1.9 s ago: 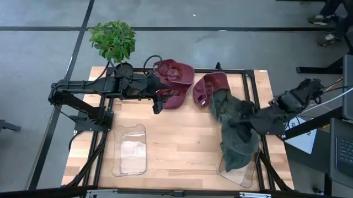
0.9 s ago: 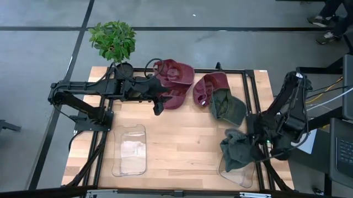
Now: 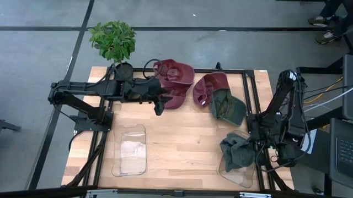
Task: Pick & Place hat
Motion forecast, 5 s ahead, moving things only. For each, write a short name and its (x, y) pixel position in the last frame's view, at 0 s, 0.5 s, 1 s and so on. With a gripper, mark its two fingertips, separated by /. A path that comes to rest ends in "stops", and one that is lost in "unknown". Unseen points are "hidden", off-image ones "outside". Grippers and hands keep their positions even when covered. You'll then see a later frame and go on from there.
dark green cap: (238, 151) (238, 151) (237, 151) (236, 152) (236, 152) (236, 153) (236, 154) (235, 154) (231, 154) stops
robot's right gripper: (239, 146)/(239, 145) (242, 148)/(242, 148) (240, 151)/(240, 150) (238, 153)/(238, 147) (238, 151)/(238, 139) (240, 145)/(239, 133) (244, 139)/(244, 138) (240, 148)/(240, 148) (225, 152)/(225, 151) (223, 153)/(223, 152) (225, 156)/(227, 154)

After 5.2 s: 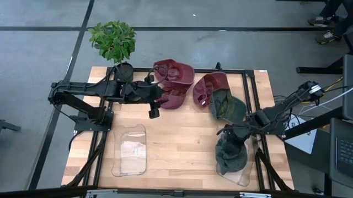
dark green cap: (228, 107) (228, 107) (228, 107) (228, 107) (228, 107) (228, 107) (228, 107) (228, 107) (228, 108) (226, 108) (216, 103)
robot's left gripper: (167, 93)/(168, 100) (167, 93)/(168, 100) (167, 93)/(168, 100) (165, 93)/(166, 101) (160, 96)/(161, 104) (162, 107)/(162, 114) (160, 106)/(160, 112) stops
robot's right gripper: (225, 153)/(227, 151) (223, 141)/(224, 140) (209, 128)/(210, 127) (208, 108)/(211, 105) (197, 106)/(201, 103) (197, 103)/(200, 101) (203, 104)/(208, 101) (208, 108)/(216, 104) (212, 109)/(216, 106) (214, 110)/(214, 110) (211, 98)/(211, 98)

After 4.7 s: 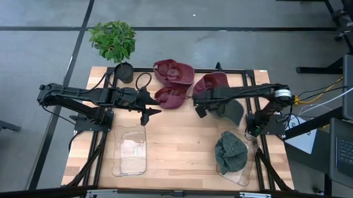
dark green cap: (225, 108) (209, 100) (196, 95) (193, 95) (191, 97) (191, 99) (184, 106) (168, 120) (163, 124) (158, 117) (165, 104)
robot's left gripper: (160, 105)/(161, 111) (164, 102)/(163, 110) (166, 92)/(166, 102) (175, 88)/(177, 101) (179, 85)/(182, 97) (182, 92)/(183, 100) (177, 103)/(177, 104) (162, 117)/(161, 117) (158, 117)/(158, 118) (161, 114)/(161, 113) (169, 89)/(169, 89)
robot's right gripper: (211, 107)/(211, 107) (208, 94)/(208, 93) (195, 86)/(195, 86) (192, 87)/(192, 87) (191, 90)/(191, 90) (191, 92)/(191, 92) (192, 94)/(192, 94) (193, 90)/(195, 87) (192, 91)/(195, 88) (185, 103)/(187, 98) (183, 100)/(185, 93)

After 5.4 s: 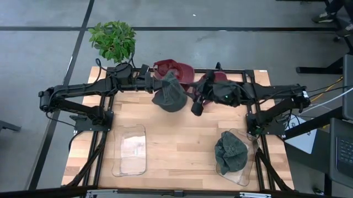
dark green cap: (170, 93) (168, 86) (166, 88) (165, 88) (169, 91) (184, 95) (209, 103) (230, 119) (246, 129) (250, 136) (247, 137)
robot's right gripper: (184, 91)/(187, 84) (178, 91)/(182, 78) (166, 90)/(171, 77) (166, 90)/(167, 82) (170, 87)/(170, 87) (186, 88)/(186, 88) (211, 97)/(212, 96) (229, 116)/(229, 116) (246, 120)/(246, 120) (245, 133)/(245, 132) (245, 136)/(245, 136)

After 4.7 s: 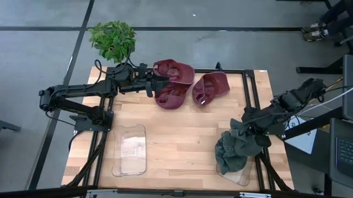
dark green cap: (246, 138) (248, 137) (246, 134) (245, 131) (244, 132) (242, 135) (245, 143) (245, 145) (240, 146) (238, 147) (236, 149)
robot's left gripper: (169, 78)/(170, 82) (169, 81)/(171, 85) (168, 79)/(170, 81) (168, 80)/(170, 80) (169, 85)/(171, 87) (170, 90)/(171, 95) stops
robot's right gripper: (244, 136)/(244, 135) (246, 135)/(246, 134) (245, 132)/(245, 132) (244, 130)/(244, 129) (244, 127)/(244, 127) (240, 133)/(240, 133) (245, 140)/(245, 139) (243, 142)/(243, 142) (235, 143)/(235, 142) (235, 149)/(235, 149) (235, 151)/(235, 149)

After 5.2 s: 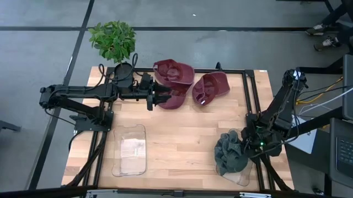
robot's right gripper: (237, 153)/(236, 149) (245, 150)/(244, 144) (246, 143)/(246, 141) (235, 150)/(235, 150) (227, 149)/(227, 148) (232, 145)/(232, 145) (232, 138)/(232, 137) (226, 120)/(225, 119) (223, 112)/(223, 112) (226, 106)/(226, 106) (222, 103)/(222, 103)

